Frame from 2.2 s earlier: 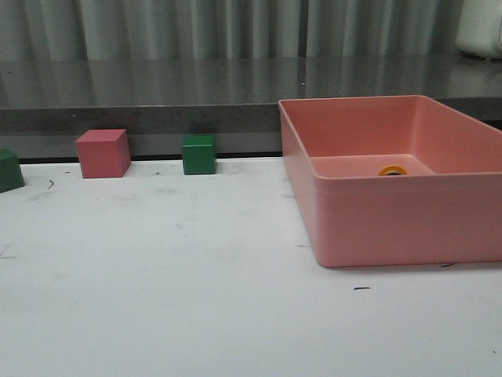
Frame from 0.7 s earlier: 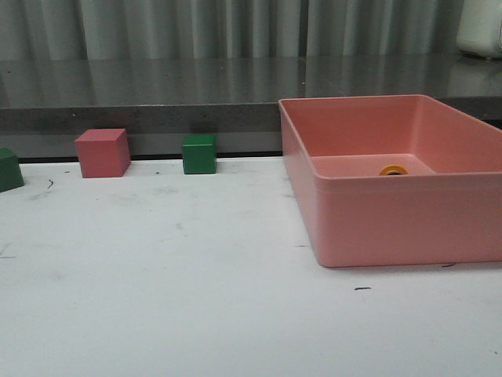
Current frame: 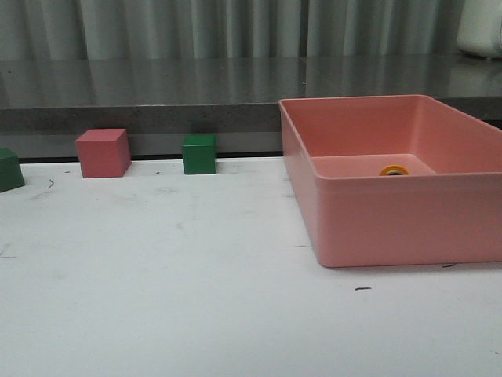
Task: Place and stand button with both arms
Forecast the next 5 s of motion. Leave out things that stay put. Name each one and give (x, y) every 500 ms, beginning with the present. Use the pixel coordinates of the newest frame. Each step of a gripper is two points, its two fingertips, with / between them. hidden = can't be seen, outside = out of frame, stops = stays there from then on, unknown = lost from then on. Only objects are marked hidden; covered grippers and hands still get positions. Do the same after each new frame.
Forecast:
yellow-capped push button: (398, 197) (398, 197) (398, 197) (398, 197) (398, 197) (398, 197) (400, 196) (405, 139) (333, 46) (230, 126) (138, 209)
robot's right gripper: outside outside outside (430, 70)/(494, 80) (380, 141)/(439, 149) (367, 196)/(421, 203) (376, 206)/(407, 210) (380, 151)/(411, 156) (307, 58)/(340, 63) (113, 119)/(155, 122) (115, 234)/(153, 234)

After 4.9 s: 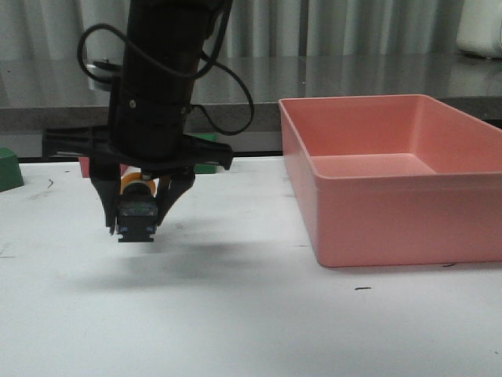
yellow-capped push button: (137, 207) (140, 220) (143, 233) (145, 243) stops
robot's left gripper: outside outside outside outside outside outside outside outside outside outside (72, 152)/(140, 148)
robot's right gripper: (110, 224)/(149, 224) (124, 258)/(161, 260) (115, 243)/(162, 247) (131, 154)/(133, 154) (258, 80)/(258, 80) (475, 75)/(476, 75) outside outside outside stops

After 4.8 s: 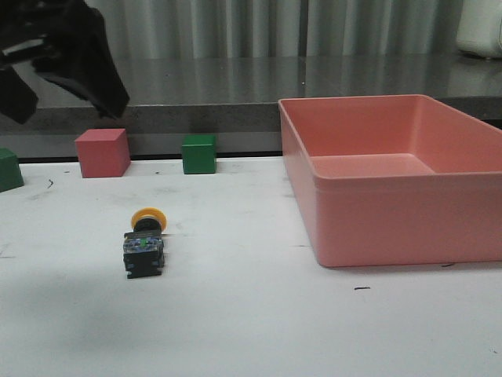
yellow-capped push button: (145, 243) (145, 243) (145, 243) (139, 244) (142, 218) (103, 149) (63, 79) (99, 61) (124, 123) (122, 179) (119, 217)
robot's left gripper: (45, 123)/(114, 120) (106, 214)/(173, 211) (115, 255)/(178, 257) (127, 258)/(165, 259) (136, 239)/(167, 239) (119, 132)/(150, 132) (68, 78)/(99, 80) (107, 62)/(134, 70) (136, 124)/(161, 132) (133, 218)/(157, 227) (123, 226)/(150, 237)

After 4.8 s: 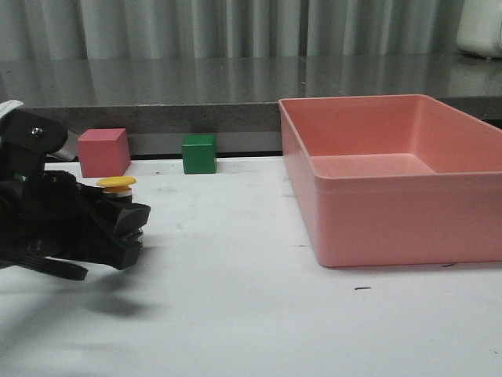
yellow-capped push button: (120, 216) (115, 221) (111, 225) stops
robot's left gripper: (127, 222)/(152, 233) (115, 236)/(149, 251) (104, 157)/(144, 171) (25, 80)/(73, 83) outside outside outside outside outside stops

